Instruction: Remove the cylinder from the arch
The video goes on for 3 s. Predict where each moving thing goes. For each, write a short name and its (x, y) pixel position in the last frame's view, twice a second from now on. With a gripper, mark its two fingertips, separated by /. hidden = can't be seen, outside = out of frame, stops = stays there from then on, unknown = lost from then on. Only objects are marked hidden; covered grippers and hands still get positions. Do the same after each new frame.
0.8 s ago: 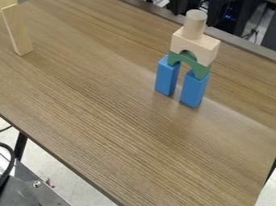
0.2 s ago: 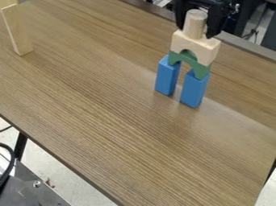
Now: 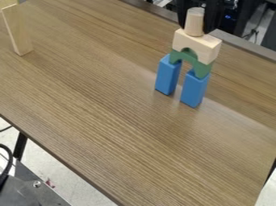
wooden cylinder: (195, 22) (187, 17) hidden hidden (129, 7) (118, 20) (106, 34)
robot gripper: (182, 28)/(206, 33) (176, 23)/(199, 27) outside outside outside (108, 27)/(128, 27) (97, 43)/(116, 41)

